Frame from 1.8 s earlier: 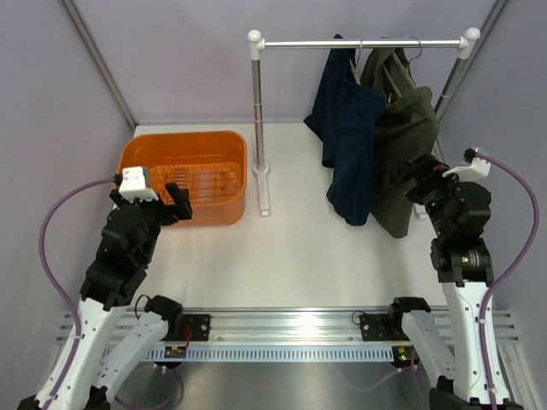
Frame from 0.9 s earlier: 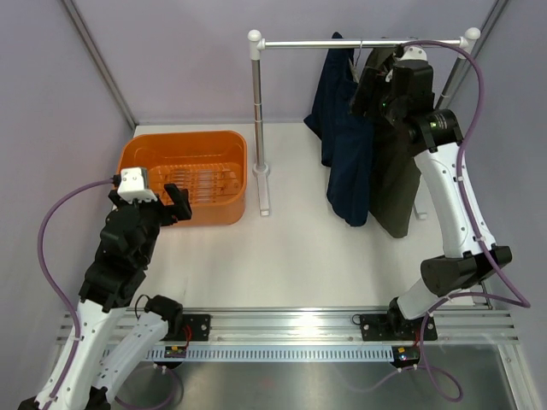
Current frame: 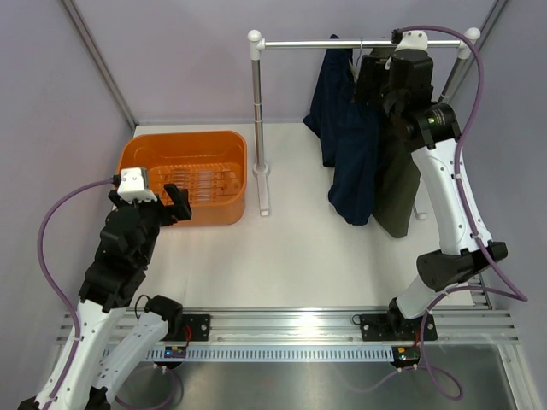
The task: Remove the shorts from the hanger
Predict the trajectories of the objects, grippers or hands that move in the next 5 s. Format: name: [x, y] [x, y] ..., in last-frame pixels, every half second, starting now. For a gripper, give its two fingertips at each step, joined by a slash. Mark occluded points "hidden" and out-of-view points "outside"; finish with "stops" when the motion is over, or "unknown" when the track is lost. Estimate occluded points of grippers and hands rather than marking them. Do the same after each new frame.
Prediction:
grey hanger with metal hook: [357, 76] [357, 76] [357, 76] [360, 74] [365, 75] [365, 75] [366, 74] [365, 73] [364, 73] [365, 73] [369, 72]
robot's right gripper: [358, 88]/[394, 91] [350, 95]/[386, 96] [355, 68]/[392, 71] [345, 73]/[374, 74] [353, 73]/[383, 76] [357, 57]/[382, 61] [352, 82]/[369, 84] [355, 77]/[371, 79] [355, 75]/[368, 77] [356, 78]/[363, 78] [362, 79]/[364, 80]

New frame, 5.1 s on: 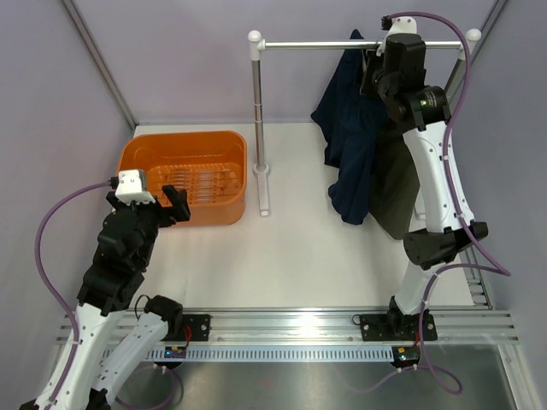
navy blue shorts: [354, 129] [359, 139] [359, 179] [343, 233] [334, 235] [333, 235] [336, 235] [333, 233] [331, 225] [326, 223] [315, 220]
grey hanger with metal hook: [370, 72] [375, 85] [369, 130] [344, 204] [344, 203] [344, 201] [343, 201] [340, 198] [339, 190] [343, 184] [353, 162]
robot's left gripper: [150, 194]/[185, 190] [150, 194]/[185, 190] [153, 193]/[188, 190] [205, 156]/[233, 168] [250, 152]/[264, 174] [241, 150]/[254, 177] [255, 148]/[259, 172] [262, 158]/[262, 183] [266, 161]/[266, 182] [262, 156]/[262, 156] [228, 137]/[228, 137]
robot's right gripper: [366, 78]/[367, 78] [374, 91]/[375, 91] [367, 131]/[368, 131] [341, 198]/[342, 197] [344, 199]/[345, 198] [344, 193]/[345, 193] [345, 194]/[346, 194] [342, 191]/[343, 191] [342, 183]/[343, 183] [348, 182]/[349, 182] [375, 174]/[376, 174]

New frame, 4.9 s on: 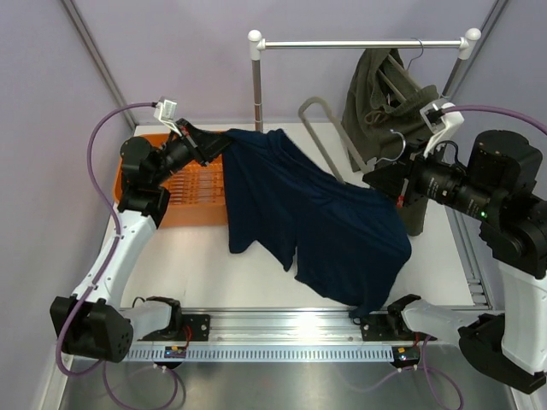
navy blue shorts: [314, 217] [320, 230] [325, 232] [304, 224] [229, 130] [188, 110] [200, 144] [195, 156] [197, 169] [197, 175] [197, 179]
grey hanger with metal hook: [352, 167] [354, 148] [358, 105] [380, 64] [379, 69] [366, 85] [364, 107] [365, 134] [359, 156] [348, 153] [339, 139]
robot's left gripper: [233, 134]/[233, 134] [255, 152]/[255, 152] [302, 218]/[302, 218] [296, 179]/[296, 179] [202, 0]/[202, 0] outside [163, 43]/[163, 43] [160, 92]/[163, 90] [156, 118]/[184, 99] [164, 112]/[196, 96] [165, 120]/[198, 106]
robot's right gripper: [367, 176]/[368, 176] [371, 159]/[372, 159] [363, 118]/[364, 117] [394, 51]/[396, 51] [392, 62]/[393, 62] [372, 90]/[374, 90] [372, 109]/[374, 109] [372, 134]/[373, 134] [363, 151]/[364, 151] [354, 143]/[355, 142] [334, 131]/[335, 131]

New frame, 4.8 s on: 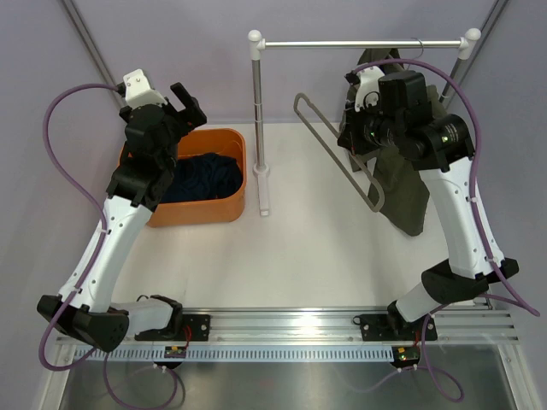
grey hanger with metal hook: [341, 151] [336, 120] [331, 88] [329, 73] [332, 70] [333, 67] [331, 66] [334, 75] [336, 81] stops
robot's left gripper: [162, 114]/[195, 99] [162, 118]/[195, 105] [164, 119]/[198, 107] [167, 120]/[200, 109] [168, 120]/[201, 109] [168, 120]/[201, 109] [169, 121]/[202, 110] [170, 121]/[203, 110] stops
robot's right gripper: [341, 141]/[342, 141] [331, 112]/[332, 112] [332, 83]/[333, 83] [330, 71]/[331, 71] [337, 68]/[338, 68] [337, 67]/[338, 67] [334, 66]/[335, 66] [328, 81]/[343, 78] [339, 79]/[358, 76] [370, 77]/[398, 78] [399, 67]/[427, 69]

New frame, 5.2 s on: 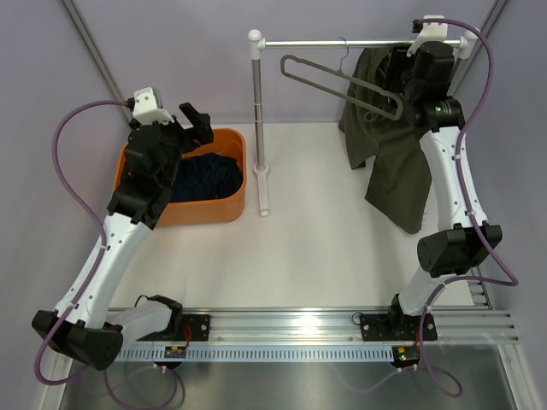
olive green shorts: [395, 138] [388, 130] [390, 134] [390, 137] [389, 141] [392, 141] [395, 169] [414, 193] [406, 225] [360, 242] [356, 232]
grey hanger with metal hook: [402, 84] [399, 77] [399, 79] [399, 81] [398, 81] [406, 82] [410, 115] [428, 152] [427, 204] [387, 211] [368, 203]
robot's left gripper: [175, 124]/[207, 115] [176, 124]/[208, 115] [176, 124]/[209, 115] [176, 124]/[209, 115] [176, 124]/[209, 115] [178, 124]/[210, 116] [180, 125]/[213, 117] [199, 122]/[230, 121] [198, 122]/[228, 127] [217, 127]/[241, 145] [250, 136]/[258, 167]
robot's right gripper: [390, 70]/[414, 70] [395, 68]/[410, 68] [395, 75]/[410, 75] [398, 79]/[405, 79] [400, 79]/[401, 80] [411, 73]/[412, 73] [412, 109]/[413, 109] [436, 140]/[437, 141] [435, 188]/[436, 188] [382, 201]/[383, 200] [364, 186]/[364, 186]

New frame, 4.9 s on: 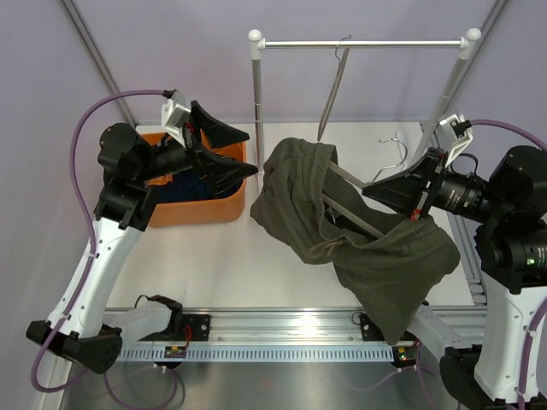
olive green shorts: [357, 232] [345, 231] [343, 230] [343, 230] [343, 227] [353, 232] [353, 226] [346, 214] [327, 199] [319, 202] [330, 234]
grey hanger with metal hook: [368, 203] [363, 198] [360, 195] [360, 194] [358, 192] [369, 198] [371, 191] [368, 176] [363, 160] [368, 137] [386, 107]
robot's left gripper: [249, 136]/[257, 166] [267, 131]/[268, 160] [272, 133]/[267, 165] [280, 141]/[277, 155] [277, 142]/[277, 143] [217, 99]/[217, 99] [248, 111]/[249, 122] [275, 137]/[270, 156] [272, 139]/[272, 139] [239, 118]/[239, 118] [315, 209]/[315, 209]
robot's right gripper: [365, 187]/[365, 187] [360, 181]/[360, 180] [358, 180]/[358, 179] [357, 179]/[358, 178] [359, 177]/[359, 176] [366, 181]/[367, 180] [367, 181]/[368, 180] [366, 162]/[367, 161] [366, 161]/[367, 161] [384, 157]/[385, 156] [398, 117]/[399, 117]

